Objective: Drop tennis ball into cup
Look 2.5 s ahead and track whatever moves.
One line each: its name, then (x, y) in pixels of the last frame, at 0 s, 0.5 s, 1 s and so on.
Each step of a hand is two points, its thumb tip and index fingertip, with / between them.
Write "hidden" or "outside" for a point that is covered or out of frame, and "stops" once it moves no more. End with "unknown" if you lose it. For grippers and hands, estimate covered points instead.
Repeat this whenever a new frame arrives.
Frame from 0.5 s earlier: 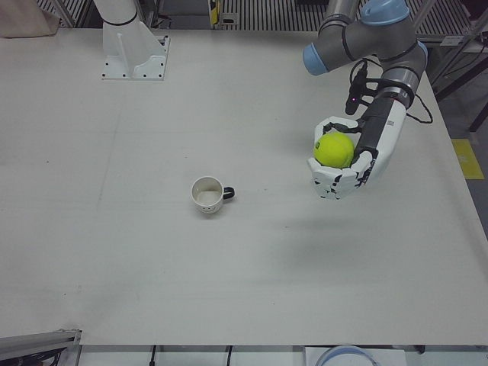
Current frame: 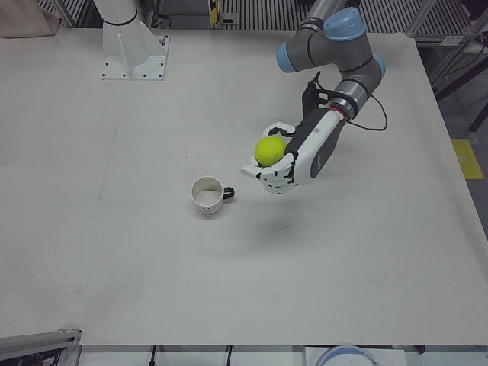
yellow-green tennis ball: (271, 152) (250, 156) (228, 160) (207, 164) (207, 179) (207, 194)
white five-fingered robot hand: (262, 146)/(242, 170) (238, 156)/(220, 177) (215, 166)/(197, 184) (192, 175)/(174, 191) (197, 170)/(179, 196) (201, 165)/(184, 201)

